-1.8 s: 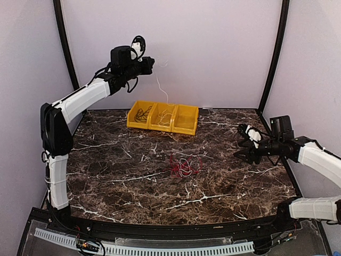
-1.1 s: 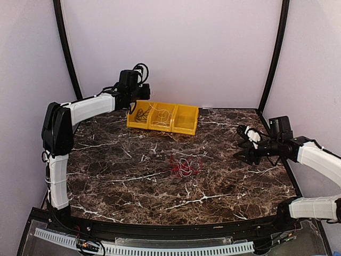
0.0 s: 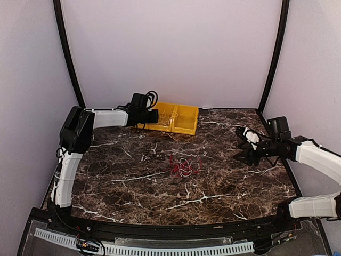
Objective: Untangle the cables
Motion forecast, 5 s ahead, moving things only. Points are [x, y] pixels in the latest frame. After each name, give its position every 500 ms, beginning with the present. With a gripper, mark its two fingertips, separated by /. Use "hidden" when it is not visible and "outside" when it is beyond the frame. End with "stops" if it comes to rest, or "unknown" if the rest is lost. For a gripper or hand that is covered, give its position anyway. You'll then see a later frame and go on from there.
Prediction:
robot's left gripper: [158, 116]/[158, 116] [158, 110]/[163, 110] [155, 114]/[162, 116] [158, 120]/[164, 123] [160, 123]/[163, 124] [162, 123]/[162, 123] [159, 120]/[163, 123] [158, 121]/[161, 124] [164, 116]/[169, 120] [165, 112]/[171, 116] [159, 104]/[159, 105]

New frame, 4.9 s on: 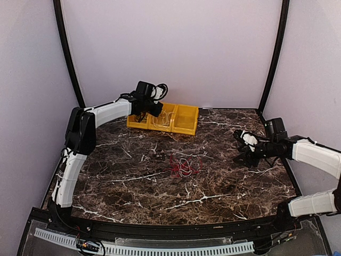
robot's left gripper: [160, 108]/[160, 108] [161, 100]/[164, 102] [148, 113]/[155, 113] [148, 121]/[155, 120] [155, 119]/[155, 119] [158, 109]/[160, 109] [153, 113]/[159, 112] [167, 130]/[173, 131] [166, 160]/[171, 163] [157, 159]/[164, 160] [156, 160]/[162, 161]
robot's right gripper: [234, 160]/[239, 150] [234, 160]/[239, 150] [234, 160]/[239, 150] [234, 160]/[239, 150] [234, 160]/[239, 150] [234, 162]/[238, 152] [234, 163]/[238, 153] [233, 163]/[238, 153] [217, 166]/[218, 157] [191, 179]/[191, 170] [185, 178]/[185, 169]

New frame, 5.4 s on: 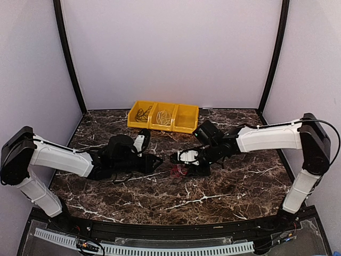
robot's left gripper: [156, 160]/[162, 161] [156, 160]/[162, 162] [157, 161]/[163, 162] [158, 162]/[164, 163] [158, 162]/[164, 163] [158, 162]/[164, 163] [158, 162]/[164, 163] [166, 163]/[172, 165] [179, 165]/[183, 169] [172, 163]/[177, 170] [177, 169]/[181, 174]
robot's right gripper: [186, 176]/[186, 168] [186, 174]/[186, 167] [184, 172]/[185, 165] [185, 171]/[185, 164] [185, 174]/[185, 168] [185, 166]/[186, 160] [185, 161]/[185, 161] [185, 152]/[185, 151] [184, 152]/[184, 151] [188, 154]/[188, 154] [189, 156]/[189, 155]

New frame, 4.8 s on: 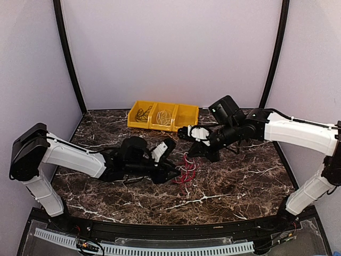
white cable: [186, 166] [185, 168] [174, 159] [174, 160] [166, 130] [158, 99] [155, 83] [162, 103] [165, 114] [164, 116] [163, 117]
short red cable: [185, 169] [186, 171] [181, 166] [180, 166] [179, 164] [178, 162] stops
red cable: [185, 172] [186, 174] [182, 171] [182, 174] [180, 174] [179, 174] stops
robot's left gripper: [175, 167]/[180, 174] [179, 166]/[180, 168] [169, 151]/[170, 151] [170, 153]/[171, 153] [166, 131]/[166, 131] [121, 36]/[121, 36] [145, 78]/[146, 78] [154, 104]/[154, 104] [162, 101]/[162, 101] [160, 103]/[160, 103] [162, 112]/[163, 112]
robot's right gripper: [189, 155]/[189, 155] [189, 157]/[189, 157] [202, 153]/[204, 146] [181, 161]/[182, 149] [173, 168]/[173, 165] [175, 175]/[176, 172] [192, 153]/[194, 142] [223, 159]/[226, 147] stops

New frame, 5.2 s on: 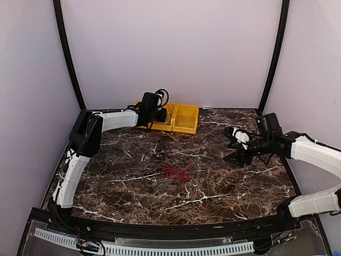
short red cable: [177, 161] [177, 161] [177, 161] [178, 161] [179, 158] [178, 139] [176, 131] [180, 123] [185, 115] [189, 114] [192, 116]
red cable: [177, 173] [177, 173] [177, 173] [178, 173] [178, 170] [172, 169] [171, 166] [175, 167] [180, 167] stops
robot's left gripper: [162, 113]/[163, 113] [156, 104]/[163, 104] [162, 125]/[170, 128] [169, 153]/[176, 159] [176, 149]/[176, 150] [170, 135]/[171, 136] [168, 123]/[168, 123] [168, 106]/[169, 106] [180, 108]/[181, 108] [186, 107]/[186, 107] [188, 111]/[189, 111]
robot's right gripper: [224, 159]/[228, 147] [224, 159]/[228, 147] [223, 161]/[226, 149] [218, 165]/[220, 153] [216, 163]/[219, 152] [191, 150]/[196, 141] [175, 150]/[177, 143] [197, 151]/[200, 143] [227, 154]/[231, 142] [232, 155]/[238, 143] [232, 156]/[237, 144]

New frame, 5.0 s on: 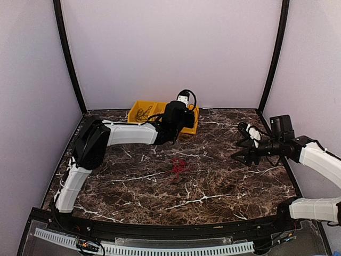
red cable: [180, 167] [180, 167] [180, 167] [180, 167] [180, 167] [180, 167] [180, 167] [180, 167] [180, 167] [182, 159] [199, 123]
robot's left gripper: [188, 111]/[189, 111] [181, 109]/[182, 109] [183, 106]/[188, 106] [172, 112]/[179, 112] [166, 139]/[173, 141] [165, 162]/[169, 164] [162, 174]/[167, 176] [158, 177]/[163, 178] [160, 176]/[166, 177] [173, 173]/[174, 173] [169, 174]/[169, 174]
robot's right gripper: [232, 156]/[237, 144] [231, 158]/[236, 146] [231, 158]/[236, 146] [231, 158]/[237, 146] [232, 159]/[237, 147] [231, 159]/[235, 148] [196, 152]/[199, 144] [179, 159]/[182, 155] [177, 160]/[177, 160] [180, 141]/[180, 141] [213, 83]/[213, 83]

